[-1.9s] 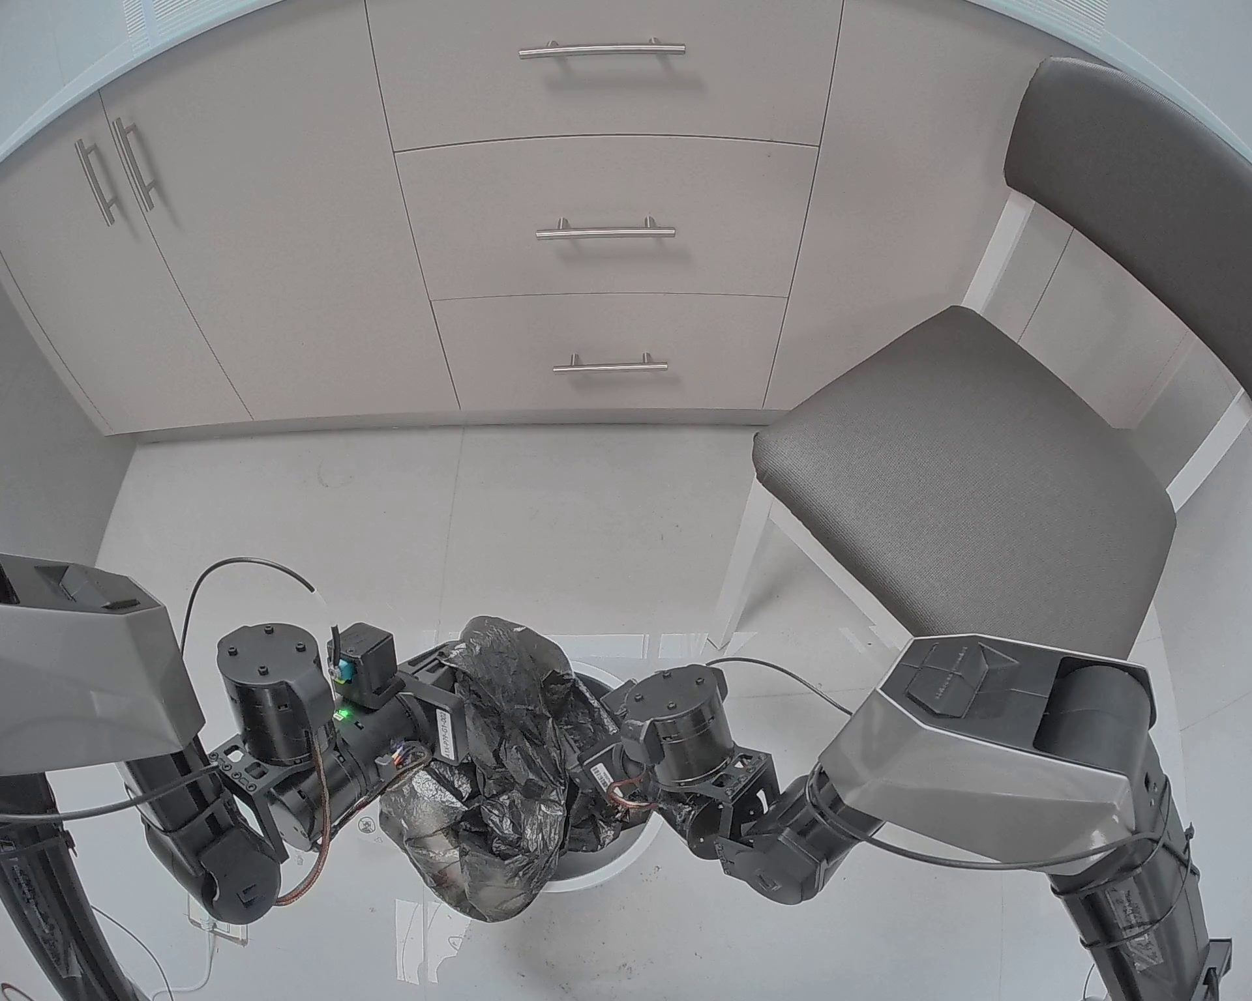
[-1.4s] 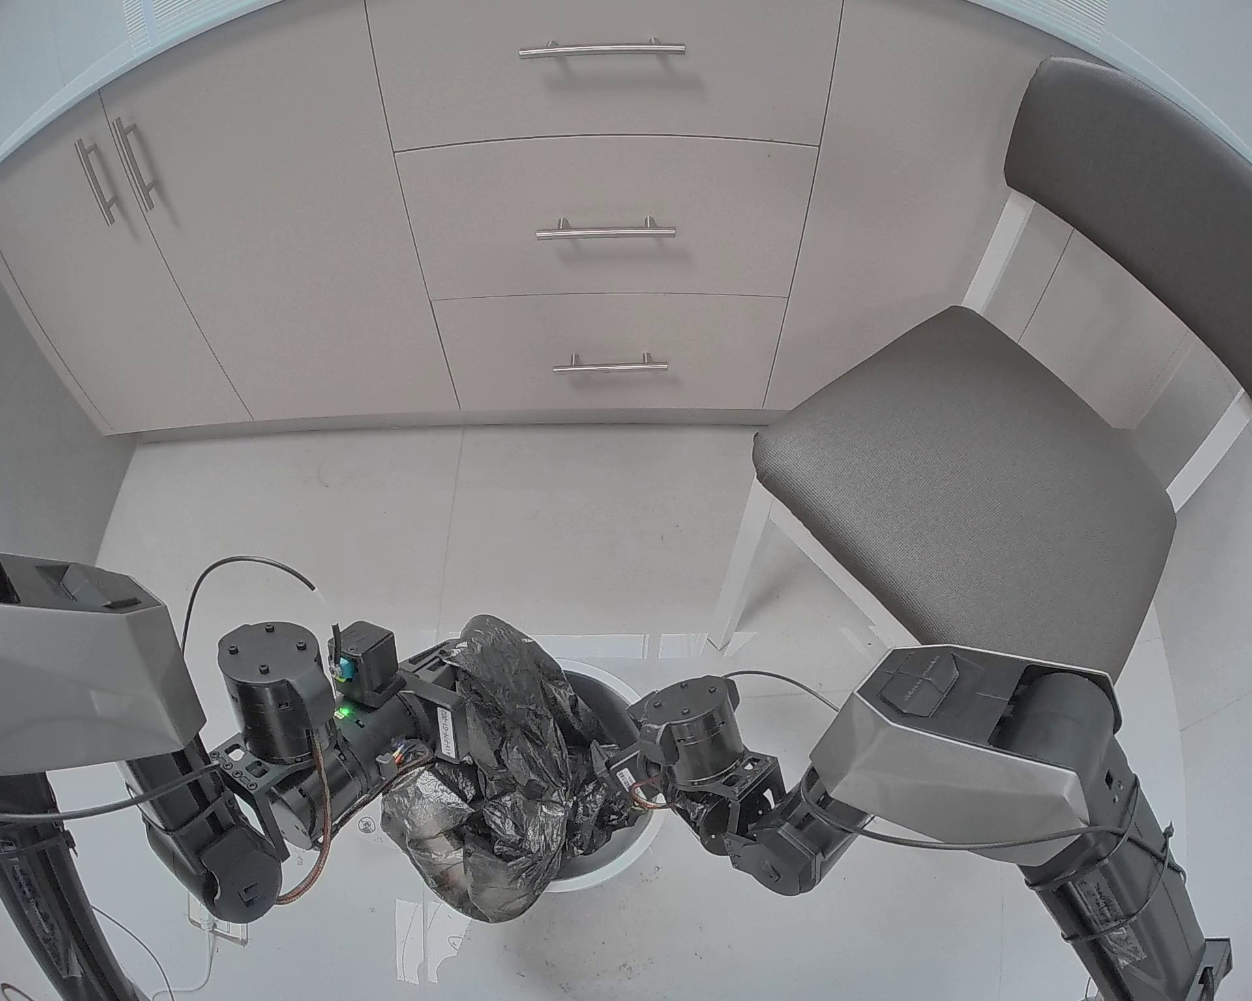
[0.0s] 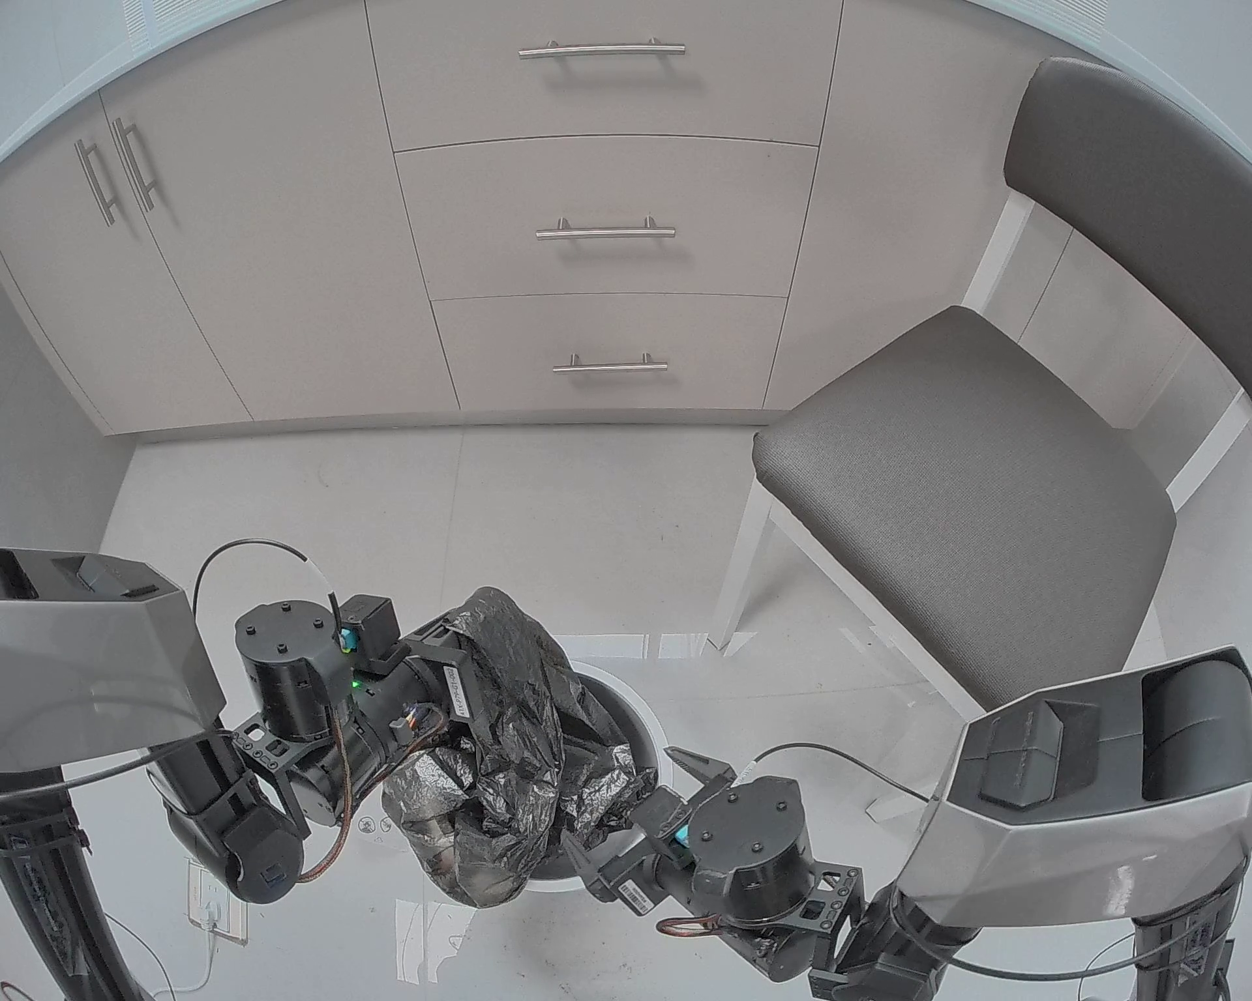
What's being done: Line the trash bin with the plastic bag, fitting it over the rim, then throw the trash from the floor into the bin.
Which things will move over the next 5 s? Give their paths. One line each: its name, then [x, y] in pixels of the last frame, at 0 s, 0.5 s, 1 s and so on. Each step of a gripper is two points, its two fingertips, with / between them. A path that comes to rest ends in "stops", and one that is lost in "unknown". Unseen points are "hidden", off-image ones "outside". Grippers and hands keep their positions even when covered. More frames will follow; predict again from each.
black plastic bin bag: [513, 755] [511, 754] [509, 753] [510, 750] [517, 747] [525, 752] [527, 755] [530, 758] [542, 753] stops
robot's left gripper: [462, 614]/[467, 615] [470, 614]/[475, 615] [470, 614]/[475, 615] [470, 616]/[475, 616] [468, 616]/[473, 617] [473, 636]/[478, 637] [480, 664]/[485, 665] [467, 634]/[471, 635] [488, 621]/[492, 623] [492, 634]/[496, 636] [449, 618]/[540, 653]
robot's right gripper: [568, 823]/[664, 746] [490, 811]/[583, 738] [496, 828]/[582, 759] [509, 819]/[548, 787] [536, 796]/[541, 792] [601, 804]/[606, 800] [611, 827]/[616, 823] [647, 789]/[652, 785] [654, 748]/[659, 744] [653, 725]/[658, 722] [654, 718]/[659, 715]

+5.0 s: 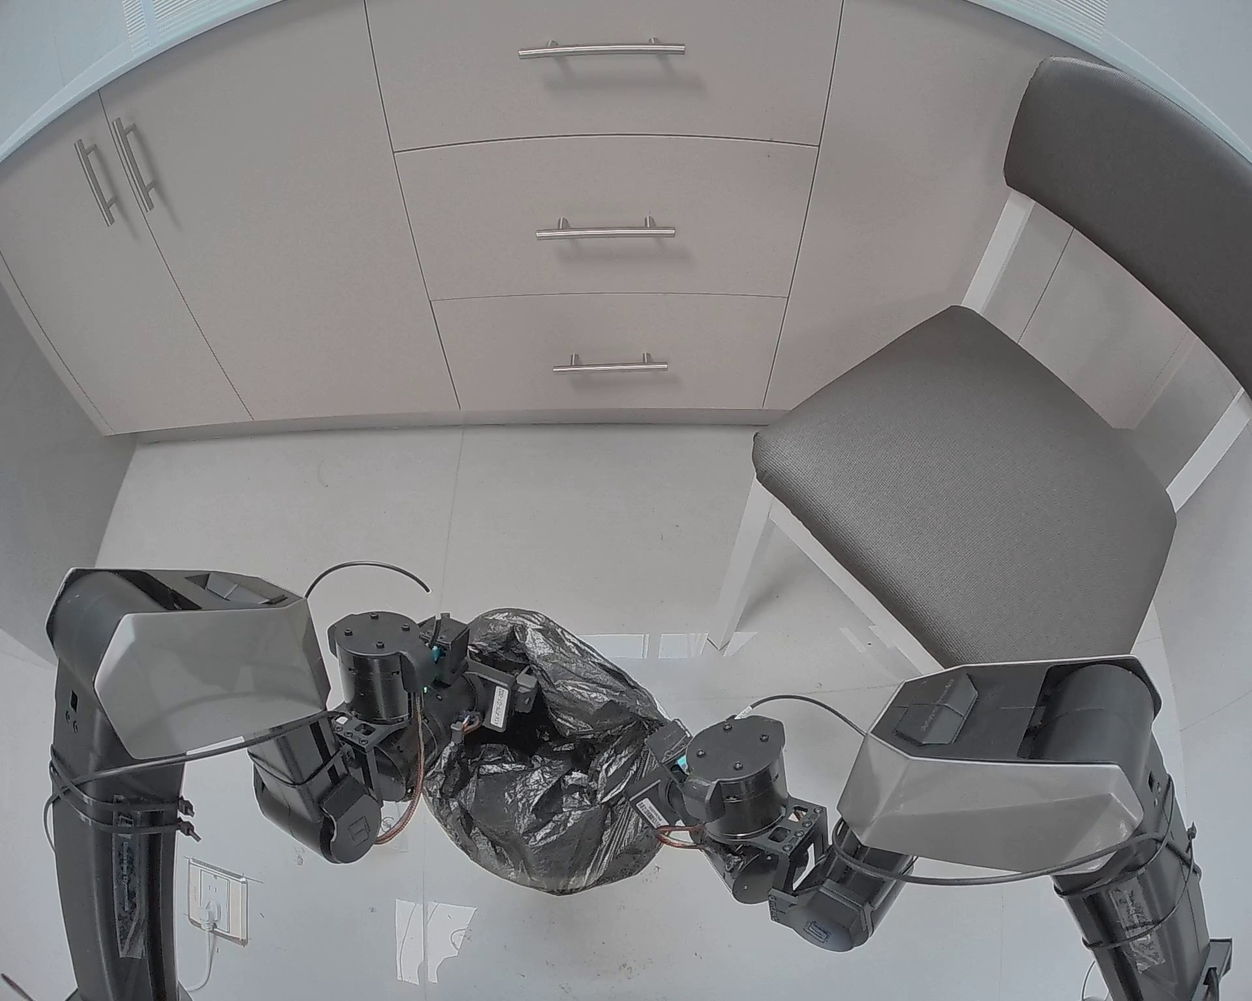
robot's left gripper: [449, 618]/[540, 653] [433, 587]/[525, 614] [431, 586]/[521, 611] [430, 586]/[521, 611] [430, 585]/[521, 610] [430, 587]/[521, 612] [421, 590]/[510, 613] [404, 604]/[490, 625] [401, 624]/[484, 644] [387, 629]/[469, 649] [373, 654]/[462, 676]
robot's right gripper: [654, 718]/[659, 715] [653, 720]/[658, 716] [646, 717]/[654, 712] [591, 731]/[686, 670] [551, 657]/[651, 606] [563, 623]/[659, 581] [595, 605]/[689, 572] [606, 615]/[697, 582] [615, 625]/[704, 592] [623, 623]/[712, 590] [609, 637]/[701, 594]

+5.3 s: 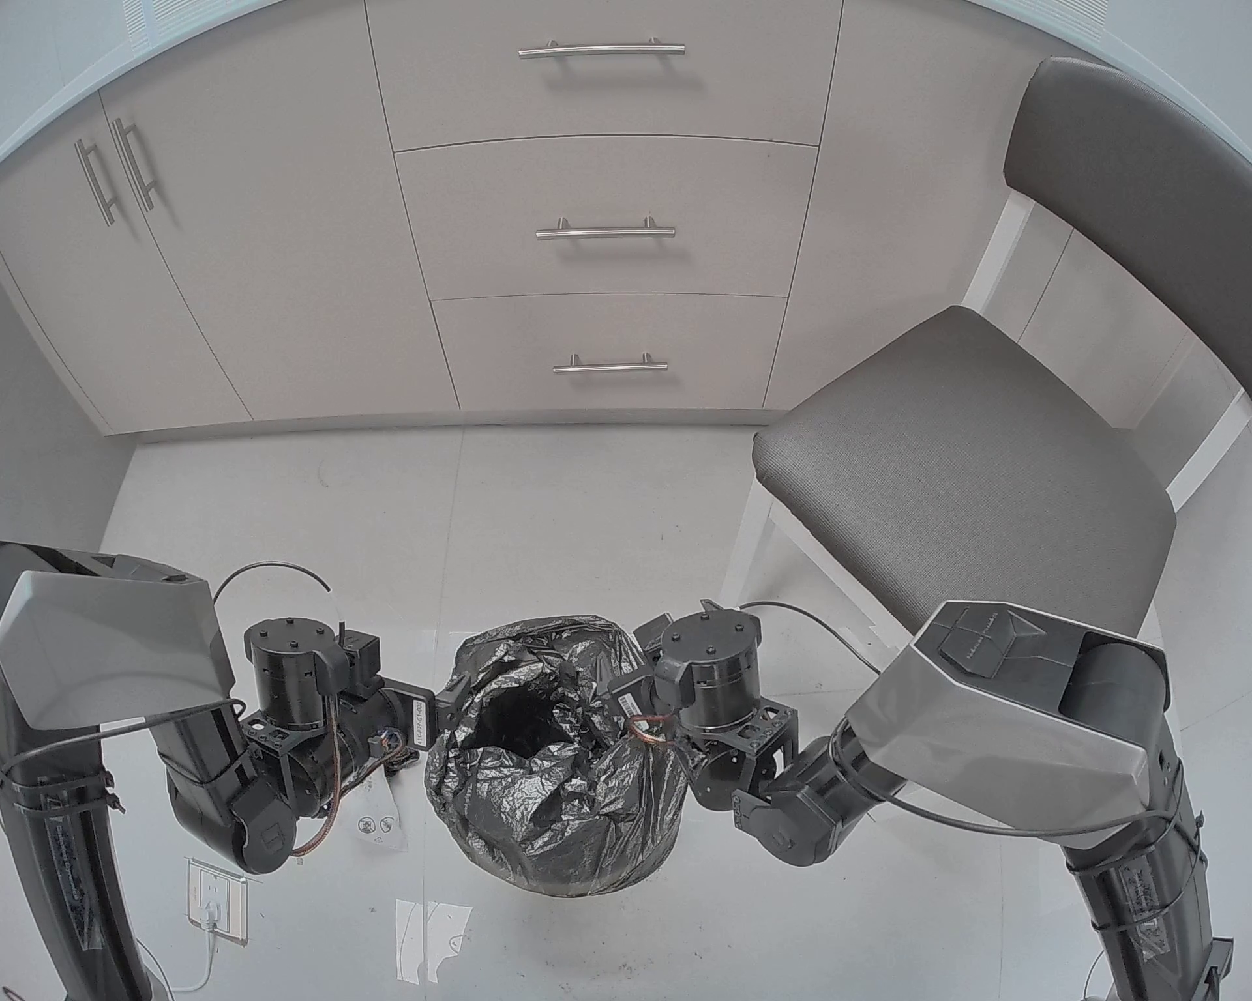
robot's left gripper: [373, 653]/[465, 677] [388, 666]/[478, 690] [393, 676]/[481, 701] [396, 685]/[483, 709] [396, 690]/[484, 716] [398, 694]/[486, 720] [405, 690]/[494, 717] [408, 687]/[497, 715] [409, 679]/[492, 714] [393, 674]/[473, 707] [388, 672]/[469, 705]
robot's right gripper: [607, 646]/[701, 598] [628, 676]/[721, 629] [643, 669]/[734, 626] [662, 654]/[753, 616] [677, 650]/[764, 615] [686, 653]/[771, 621] [662, 632]/[758, 592] [614, 704]/[709, 656] [621, 726]/[713, 677] [651, 736]/[739, 692] [651, 731]/[740, 687]

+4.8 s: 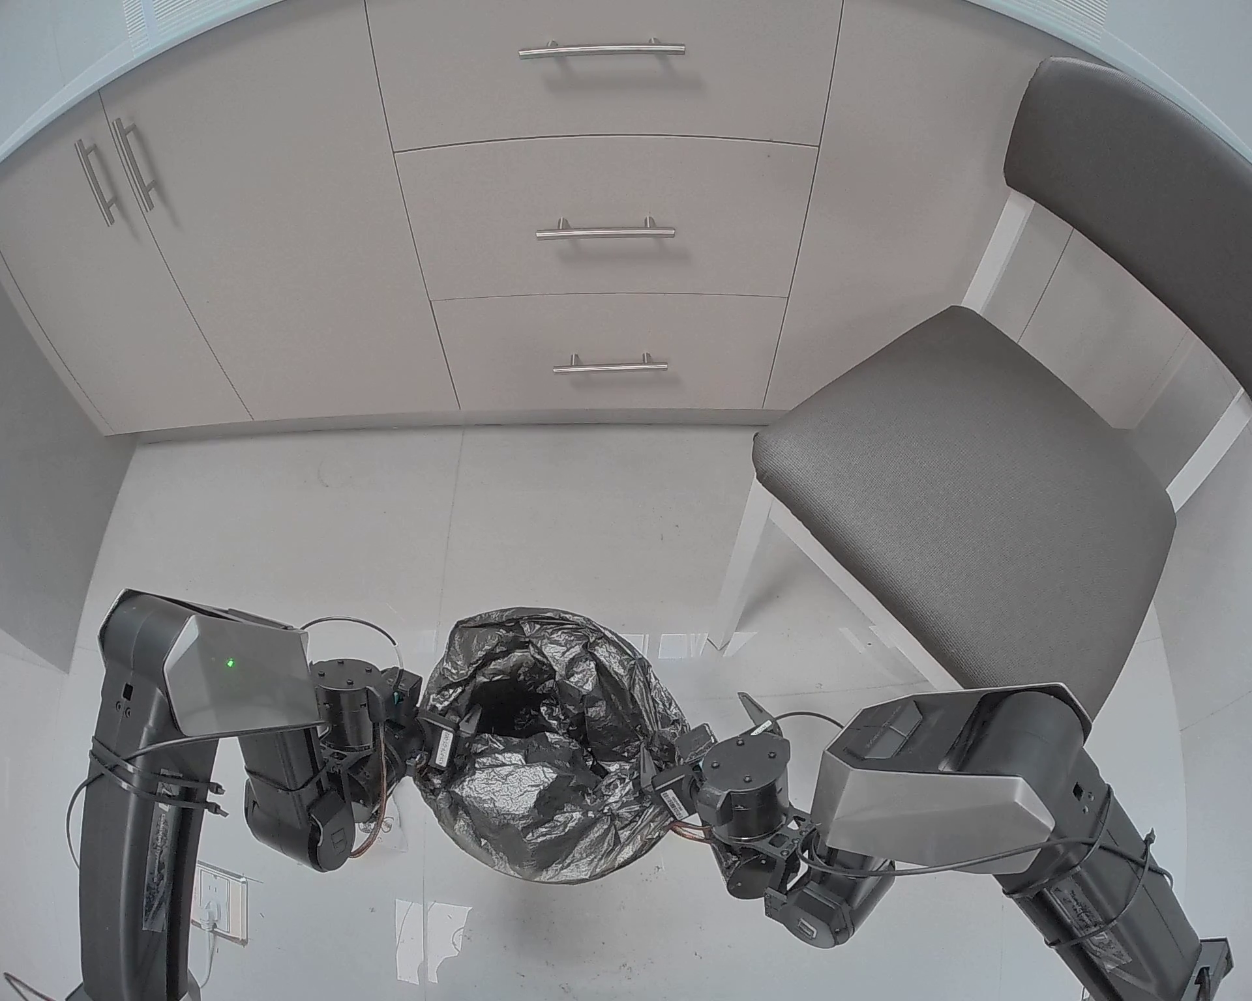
robot's left gripper: [390, 672]/[471, 704] [392, 670]/[474, 702] [404, 672]/[487, 701] [428, 701]/[510, 733] [431, 711]/[514, 744] stops
robot's right gripper: [654, 736]/[742, 692] [626, 711]/[721, 665] [616, 639]/[720, 602] [627, 632]/[728, 599] [619, 654]/[717, 619] [641, 636]/[734, 605] [653, 634]/[744, 605] [658, 624]/[751, 596] [612, 644]/[712, 606] [613, 674]/[710, 634] [592, 705]/[688, 661]

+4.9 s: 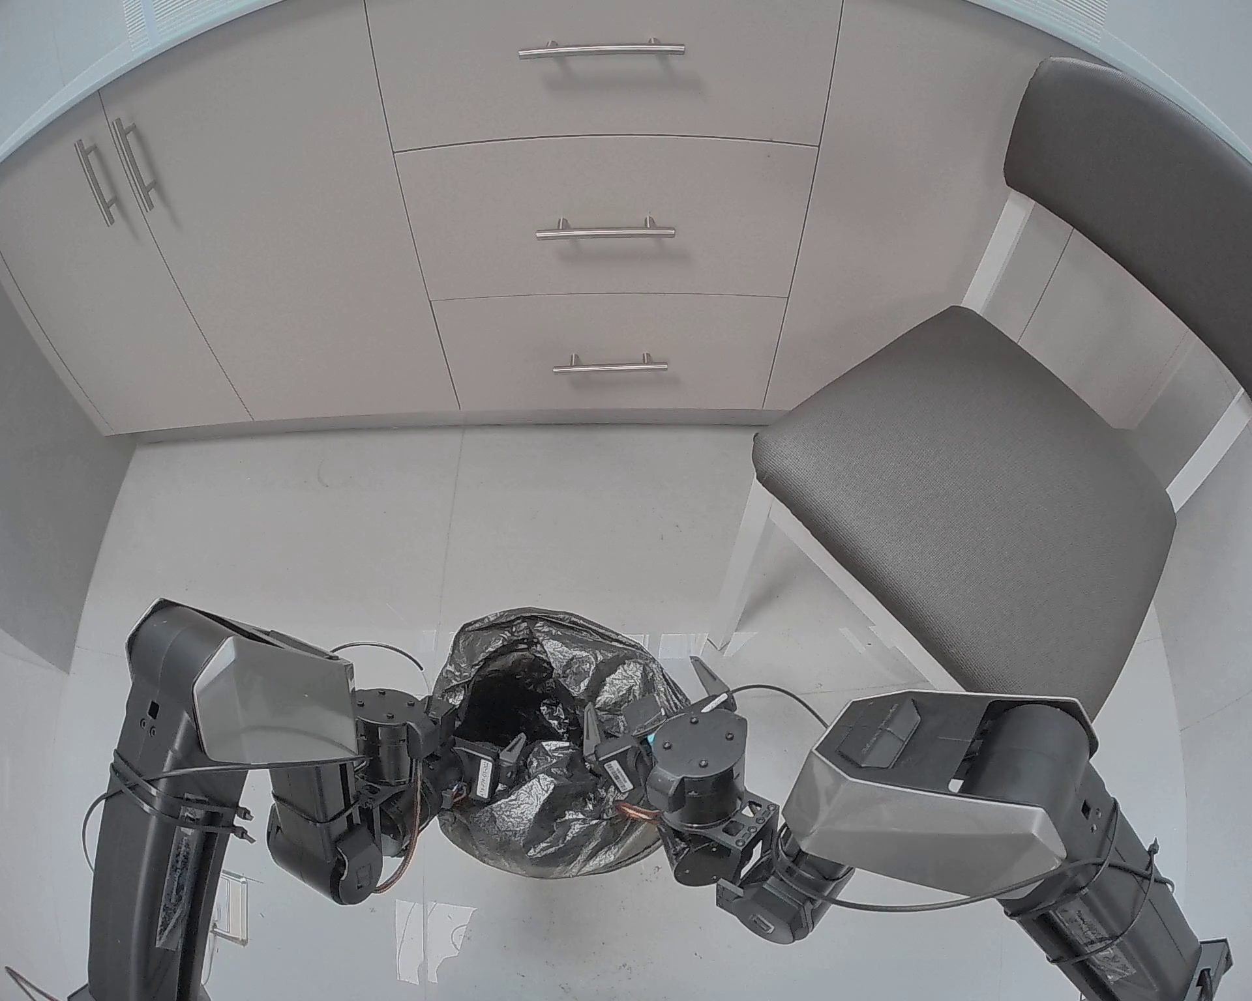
robot's left gripper: [436, 708]/[520, 737] [437, 707]/[521, 736] [438, 707]/[522, 737] [439, 708]/[523, 737] [439, 710]/[523, 739] [435, 703]/[519, 732] [412, 667]/[502, 689] [364, 622]/[455, 636] [314, 596]/[391, 588] [301, 491]/[369, 471] [322, 677]/[387, 663]
robot's right gripper: [595, 697]/[691, 655] [588, 722]/[681, 678] [627, 674]/[721, 637] [657, 650]/[751, 618] [677, 656]/[767, 626] [679, 670]/[767, 640] [662, 678]/[756, 643] [588, 671]/[694, 630] [566, 662]/[679, 620] [584, 635]/[697, 598] [596, 589]/[711, 559]

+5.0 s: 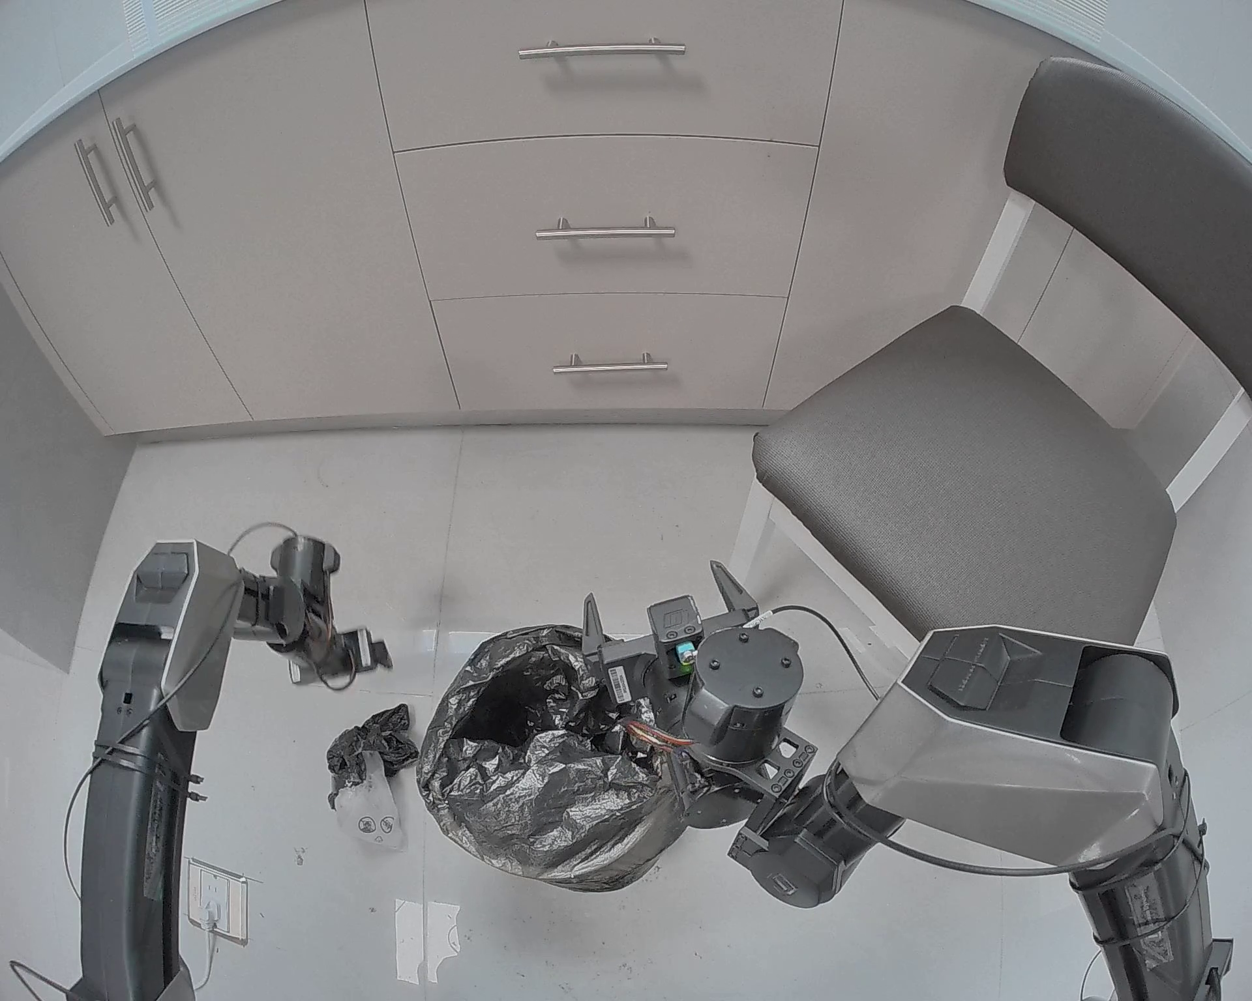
crumpled black plastic scrap: [372, 749] [370, 778] [370, 784] [374, 771] [365, 710] [394, 646] [488, 632] [518, 665] [528, 693] [535, 706] [538, 716]
white printed plastic wrapper: [370, 804] [381, 839] [387, 837] [376, 821] [349, 767] [354, 716] [452, 719] [490, 741] [509, 766] [518, 777] [518, 786]
robot's left gripper: [322, 677]/[387, 663] [339, 809]/[403, 801] [344, 821]/[406, 814] [364, 810]/[370, 809] [333, 744]/[340, 744] [344, 686]/[353, 687] [447, 678]/[457, 678] [484, 707]/[493, 707] [501, 732]/[510, 734] [512, 740]/[521, 742] [515, 743]/[526, 744]
robot's right gripper: [596, 589]/[711, 559] [599, 579]/[715, 550] [602, 582]/[717, 553] [605, 579]/[720, 551] [646, 534]/[776, 509] [799, 479]/[945, 462] [908, 451]/[1043, 449] [894, 459]/[1028, 456] [878, 485]/[1012, 476] stops

